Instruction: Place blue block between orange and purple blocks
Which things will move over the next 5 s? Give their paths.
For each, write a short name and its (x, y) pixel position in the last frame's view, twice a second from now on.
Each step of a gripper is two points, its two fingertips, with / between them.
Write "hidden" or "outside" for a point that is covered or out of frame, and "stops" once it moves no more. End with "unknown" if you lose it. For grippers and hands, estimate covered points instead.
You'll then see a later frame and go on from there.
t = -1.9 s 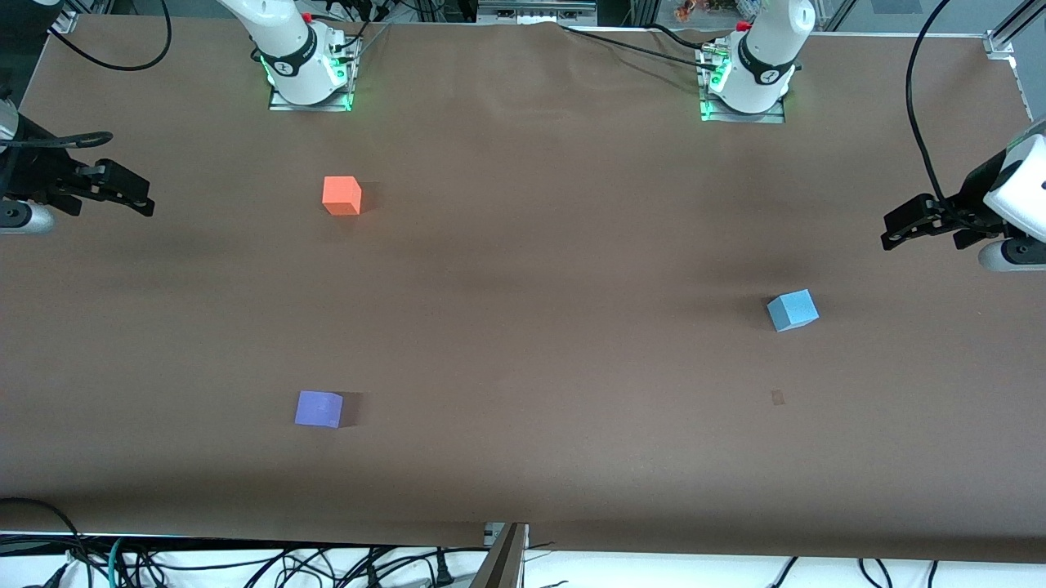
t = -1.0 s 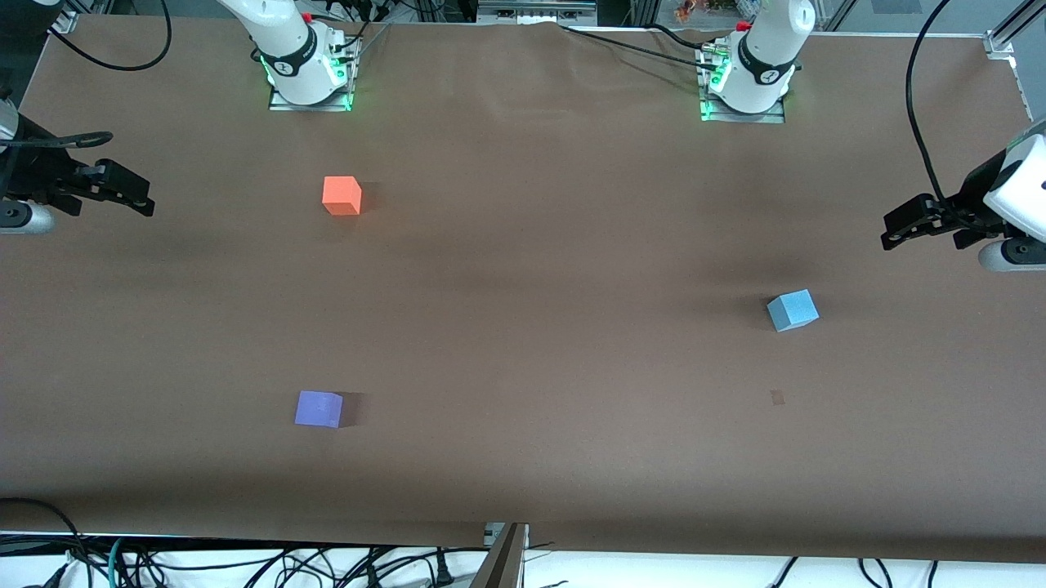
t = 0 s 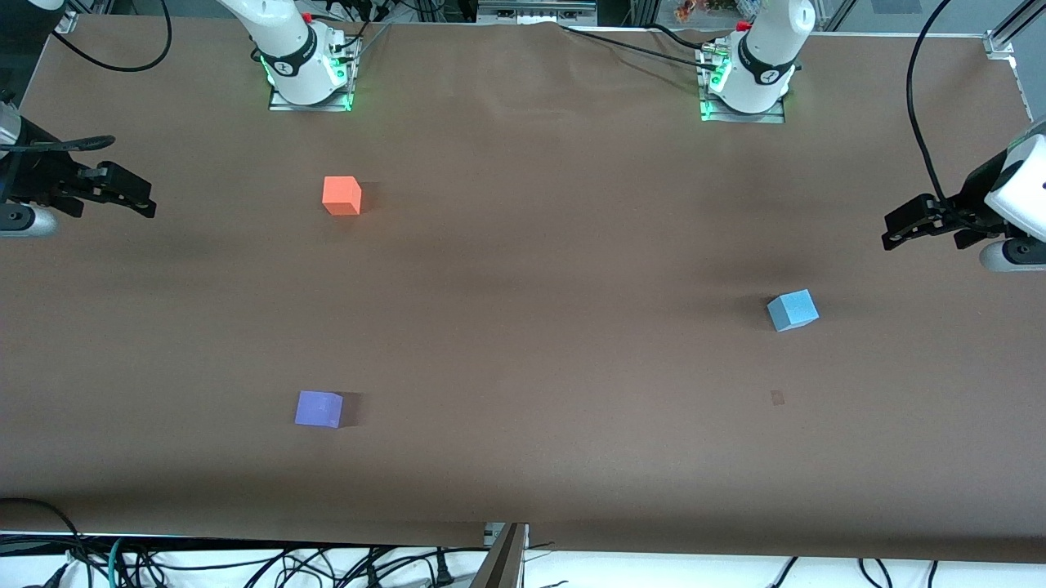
robot's left gripper: (887, 243)/(953, 241) (887, 243)/(952, 241) (860, 260)/(919, 257) (837, 281)/(891, 279) (806, 309)/(851, 306) (761, 321)/(804, 316) (775, 321)/(817, 315) (785, 319)/(827, 314) (789, 316)/(831, 312) (793, 312)/(824, 312) (778, 320)/(806, 323)

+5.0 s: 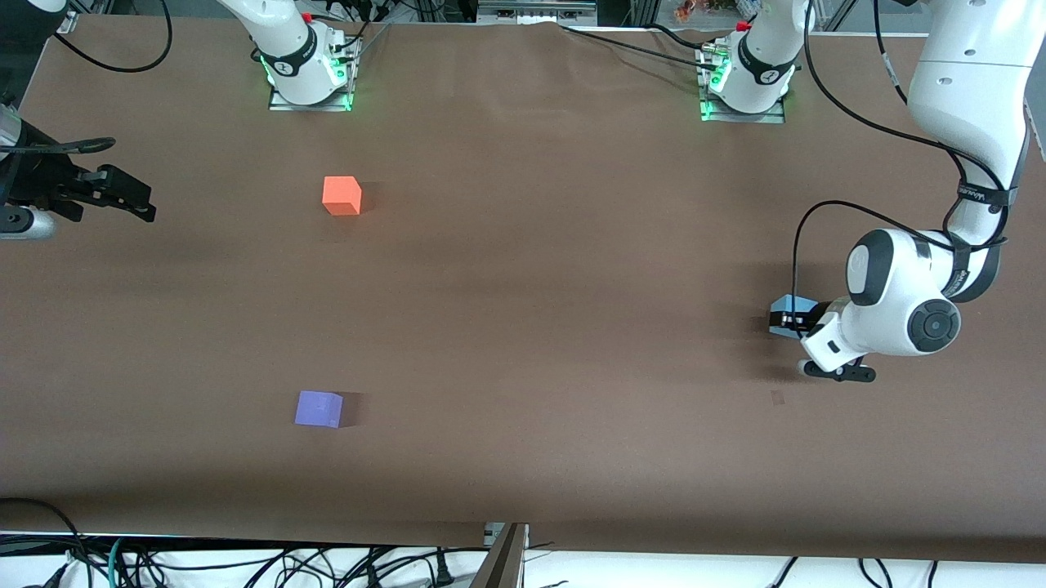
light blue block: (793, 315) (696, 307) (553, 292) (490, 289) (485, 292) stops
robot's left gripper: (775, 321)/(803, 324) (675, 314)/(702, 313) (540, 301)/(565, 295) (480, 299)/(502, 286) (466, 315)/(497, 291) (516, 334)/(552, 307) (636, 344)/(678, 323) (783, 281)/(843, 269) (823, 261)/(882, 250) (833, 268)/(894, 258) (868, 258)/(933, 247)
robot's right gripper: (83, 215)/(149, 216) (85, 218)/(151, 219) (104, 234)/(167, 235) (132, 242)/(194, 239) (163, 250)/(222, 245) (281, 275)/(336, 275) (383, 280)/(432, 271) (436, 281)/(481, 267) (451, 298)/(491, 281) (460, 297)/(498, 279) (468, 296)/(493, 284)

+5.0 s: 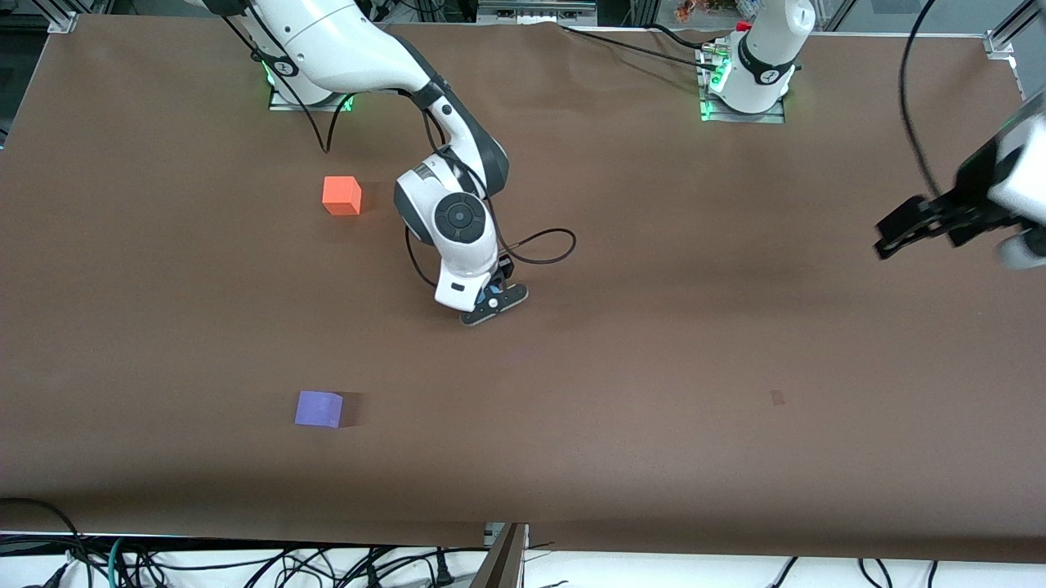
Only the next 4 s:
light blue block: (481, 296) (381, 320) (361, 317) (342, 313) (325, 310) stops
robot's left gripper: (878, 253)/(944, 241) (922, 242)/(986, 228) (905, 217)/(969, 203) stops
robot's right gripper: (466, 298)/(492, 286) (361, 323)/(391, 316) (302, 317)/(330, 315) (308, 306)/(335, 306) (284, 307)/(329, 306) (219, 270)/(274, 268) (165, 228)/(227, 227) (79, 187)/(151, 187) (74, 178)/(145, 179)

